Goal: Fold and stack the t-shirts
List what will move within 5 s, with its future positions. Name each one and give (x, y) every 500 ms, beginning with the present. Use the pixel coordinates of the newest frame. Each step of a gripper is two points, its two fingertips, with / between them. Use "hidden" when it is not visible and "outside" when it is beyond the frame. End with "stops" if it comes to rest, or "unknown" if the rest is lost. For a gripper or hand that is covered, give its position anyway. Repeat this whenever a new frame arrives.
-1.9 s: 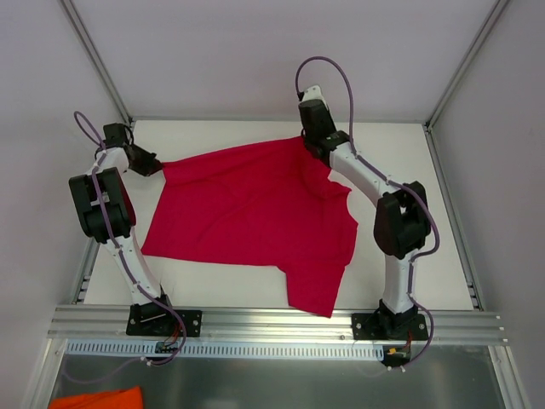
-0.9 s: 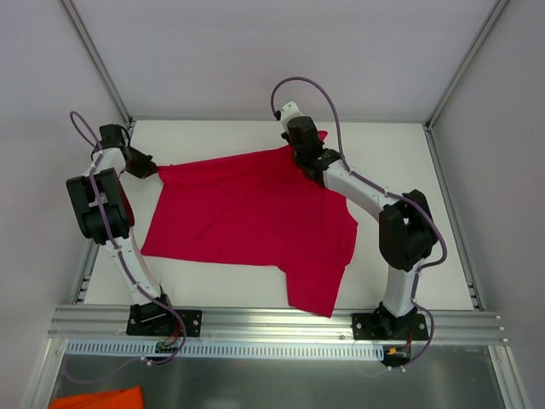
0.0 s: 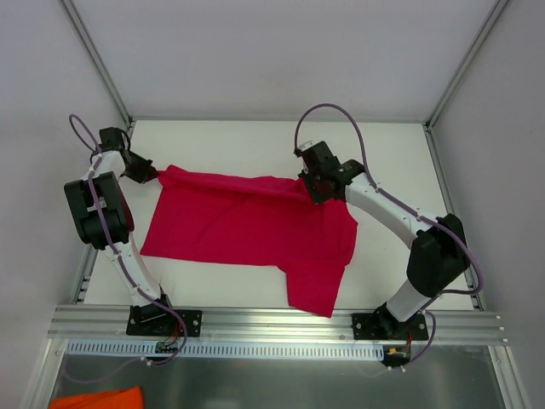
robot's left gripper: (157, 175)/(157, 175) (152, 180)/(152, 179) (154, 187)/(154, 187) (152, 188)/(153, 188) (156, 201)/(157, 200) (154, 202)/(156, 199) (148, 205)/(160, 180) (175, 172)/(187, 150) (199, 172)/(210, 152) (199, 142)/(199, 142) (205, 162)/(205, 161)
robot's right gripper: (317, 196)/(317, 196) (313, 214)/(313, 214) (319, 217)/(319, 217) (323, 215)/(323, 215) (329, 212)/(329, 212) (330, 215)/(334, 213) (331, 216)/(345, 208) (338, 205)/(338, 205) (334, 196)/(334, 196) stops

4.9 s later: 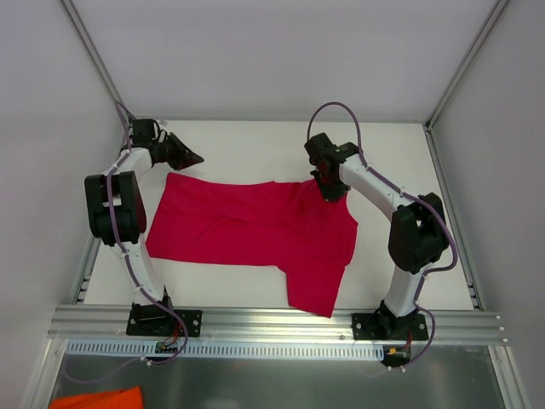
robot's left gripper: (203, 159)/(203, 158) (212, 176)/(212, 176) (205, 191)/(206, 191) (192, 184)/(192, 183) (183, 178)/(183, 178) (175, 184)/(175, 184) (171, 189)/(171, 189) (178, 155)/(178, 155) (235, 182)/(235, 181) (233, 198)/(233, 197) (231, 197)/(231, 197)
robot's right gripper: (335, 201)/(335, 201) (335, 197)/(335, 197) (335, 196)/(335, 196) (336, 191)/(336, 191) (341, 187)/(341, 187) (343, 185)/(343, 185) (350, 181)/(350, 181) (349, 184)/(349, 184) (345, 182)/(345, 182) (344, 183)/(344, 183) (351, 181)/(351, 181)

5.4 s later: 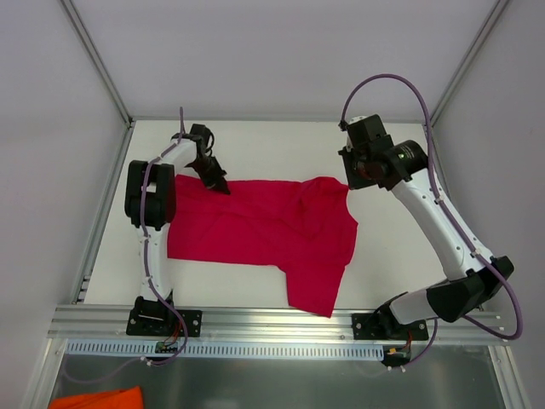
red t-shirt: (260, 229) (256, 225) (255, 223) stops
robot's left gripper: (228, 193)/(228, 193) (223, 188)/(223, 188) (223, 185)/(223, 185) (223, 185)/(223, 185) (223, 185)/(224, 184) (223, 185)/(223, 184) (223, 185)/(223, 184) (223, 185)/(223, 185) (223, 185)/(223, 184) (223, 184)/(223, 183) (221, 181)/(221, 180)
robot's right gripper: (355, 181)/(355, 181) (361, 182)/(361, 182) (329, 203)/(346, 199) (308, 201)/(318, 200) (316, 190)/(326, 188) (327, 188)/(337, 187) (322, 190)/(332, 189) (321, 193)/(323, 193) (325, 195)/(325, 195) (336, 193)/(336, 193) (335, 203)/(335, 203)

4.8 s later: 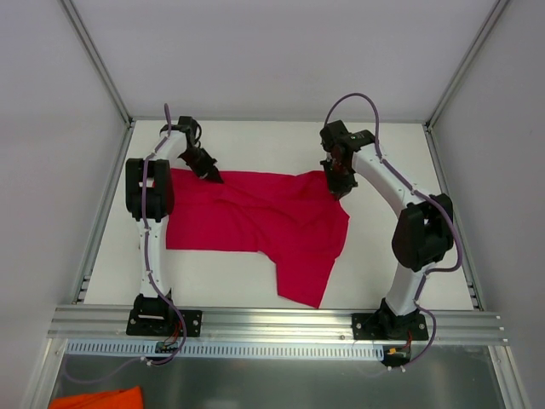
red t-shirt: (253, 220) (252, 218) (252, 218) (252, 218) (252, 218) (252, 218) (252, 218) (251, 218) (254, 217) (259, 214) (263, 211)
robot's right gripper: (337, 198)/(337, 198) (338, 208)/(338, 208) (340, 214)/(347, 212) (335, 195)/(344, 194) (322, 174)/(331, 175) (326, 176)/(336, 175) (330, 179)/(341, 178) (332, 184)/(332, 184) (341, 175)/(341, 175) (340, 161)/(340, 161) (341, 151)/(350, 151)

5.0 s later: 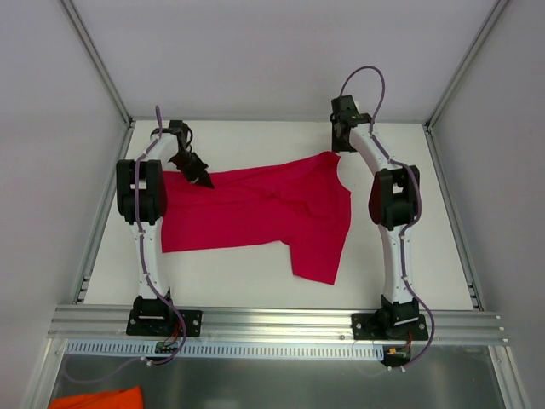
robot's left gripper: (212, 188)/(213, 187) (214, 184)/(214, 183) (215, 181)/(215, 181) (213, 181)/(213, 181) (213, 183)/(213, 183) (213, 184)/(213, 183) (213, 184)/(213, 183) (215, 185)/(215, 184) (215, 185)/(215, 184) (195, 163)/(209, 149) (183, 219)/(194, 206)
robot's right gripper: (341, 151)/(350, 151) (335, 148)/(350, 148) (326, 191)/(337, 191) (320, 186)/(330, 186) (317, 162)/(326, 163) (323, 161)/(328, 162) (329, 162)/(329, 162) (340, 157)/(353, 156) (343, 155)/(365, 155) (350, 186)/(374, 186) (351, 217)/(377, 220)

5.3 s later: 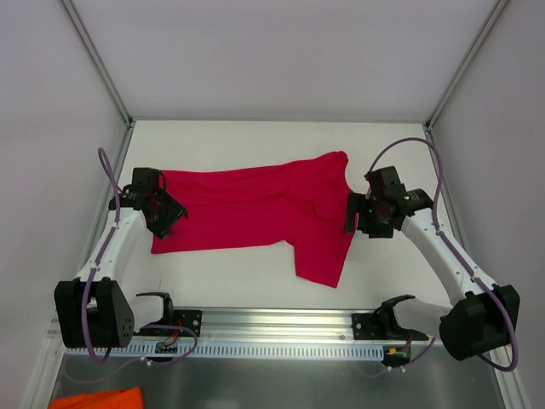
robot's left gripper: (173, 231)/(185, 218) (174, 247)/(186, 235) (167, 249)/(178, 238) (158, 260)/(169, 246) (157, 253)/(164, 243) (163, 246)/(163, 245) (161, 226)/(162, 225) (163, 223)/(164, 223) (162, 219)/(162, 219) (162, 218)/(163, 217) (163, 214)/(163, 214)
robot's right gripper: (345, 231)/(369, 235) (345, 241)/(369, 244) (351, 239)/(375, 243) (354, 241)/(379, 244) (356, 243)/(381, 245) (352, 246)/(376, 249) (336, 265)/(357, 271) (331, 267)/(349, 273) (320, 264)/(336, 270) (341, 274)/(341, 274) (340, 249)/(340, 249)

